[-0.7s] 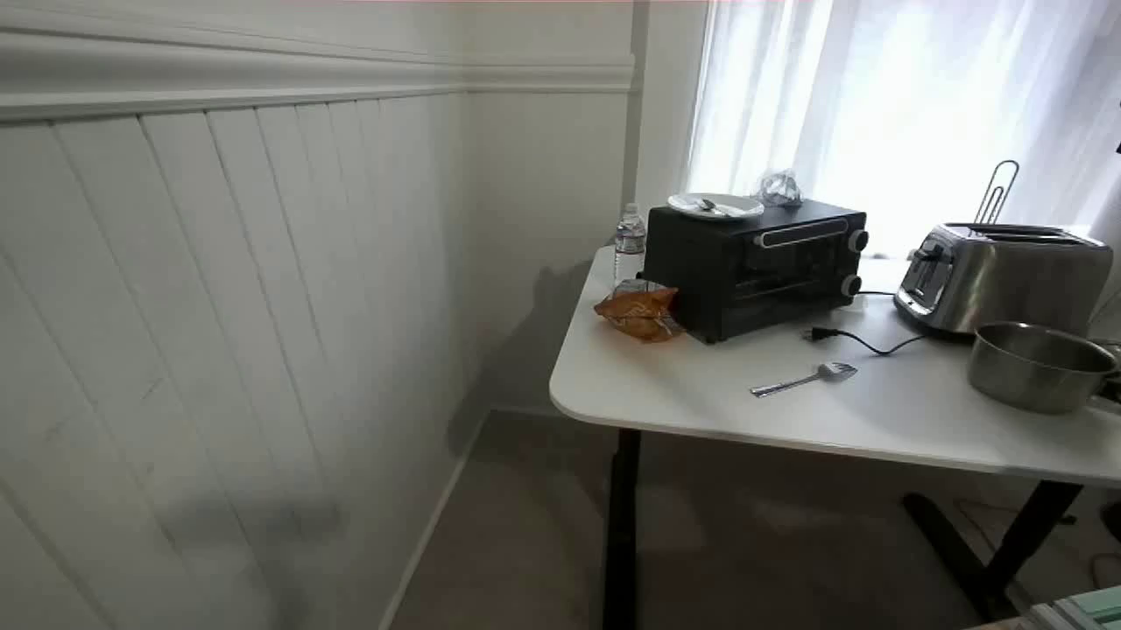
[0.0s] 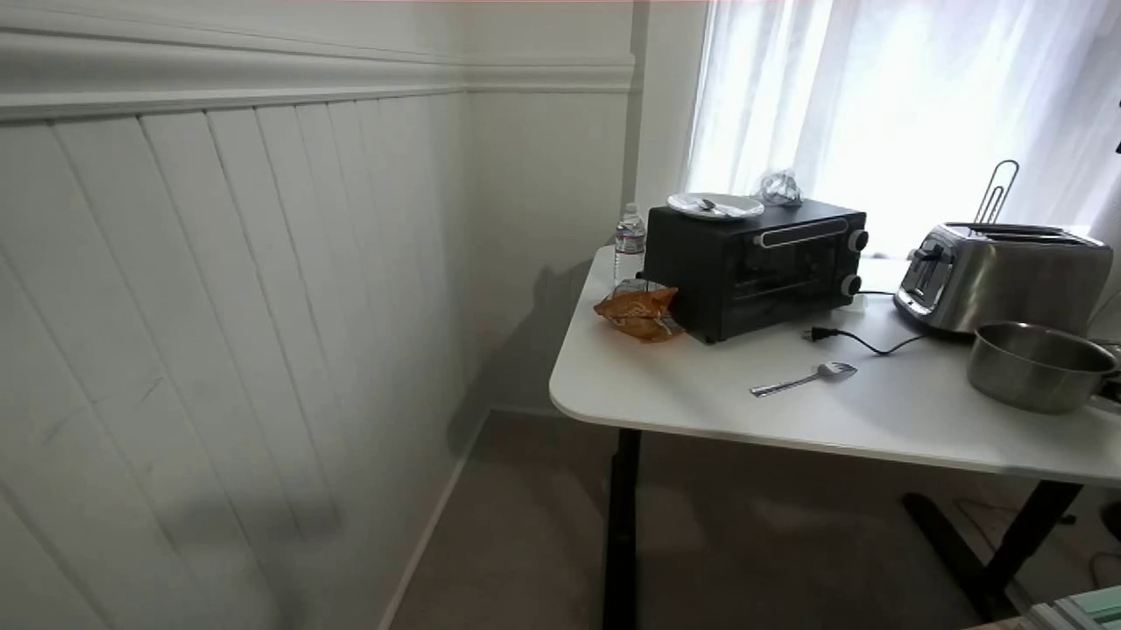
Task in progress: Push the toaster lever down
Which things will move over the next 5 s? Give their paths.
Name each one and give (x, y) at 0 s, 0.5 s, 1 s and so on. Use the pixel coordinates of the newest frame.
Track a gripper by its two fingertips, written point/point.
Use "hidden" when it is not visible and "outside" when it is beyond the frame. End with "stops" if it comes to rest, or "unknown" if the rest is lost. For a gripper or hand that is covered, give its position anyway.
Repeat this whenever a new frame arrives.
black toaster lever: (925, 256) (925, 256) (925, 256) (925, 256) (925, 256) (925, 256) (925, 257) (924, 261) (922, 267) (920, 273) (918, 279)
gripper: outside (1094, 166)/(1028, 156) (998, 185)/(954, 183) (961, 216)/(951, 216) (943, 236)/(942, 236) (930, 242)/(929, 242) (929, 248)/(928, 248) (930, 257)/(929, 258) (926, 262)/(925, 262) (918, 272)/(917, 272) (915, 272)/(915, 273)

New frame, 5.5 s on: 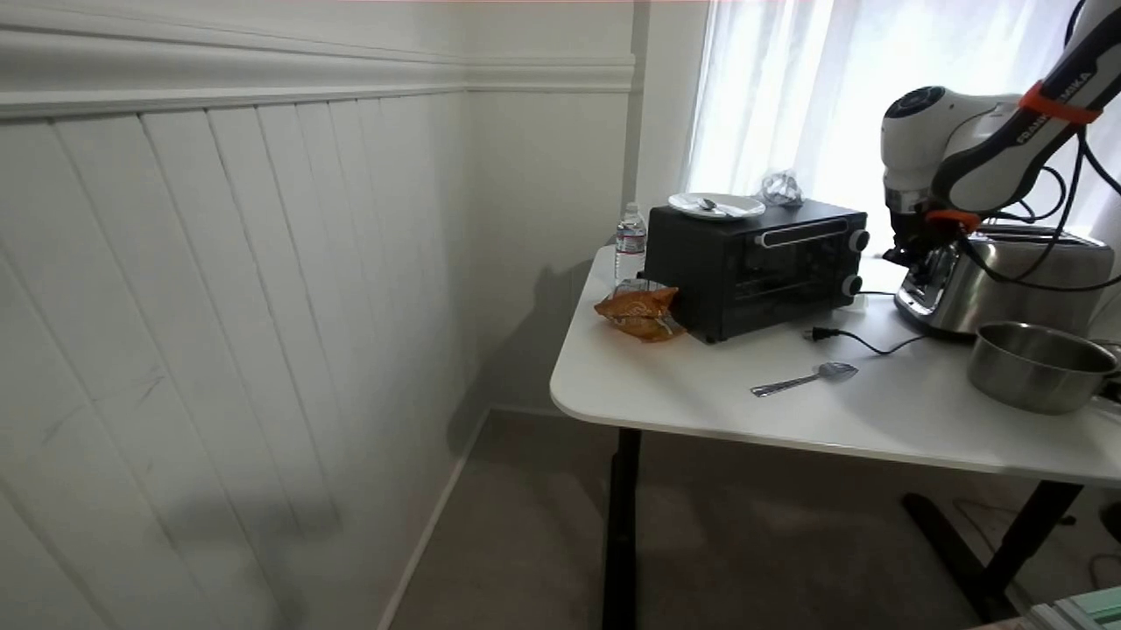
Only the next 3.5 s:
black toaster lever: (916, 287) (914, 290) (914, 290) (918, 280) (921, 267) (925, 256) stops
gripper: (917, 273)/(917, 274) (917, 280)/(917, 280) (914, 284)/(913, 284) (911, 283)/(911, 284) (919, 269)/(918, 270) (940, 240)/(939, 240) (979, 187)/(950, 192) (1056, 101)/(990, 99)

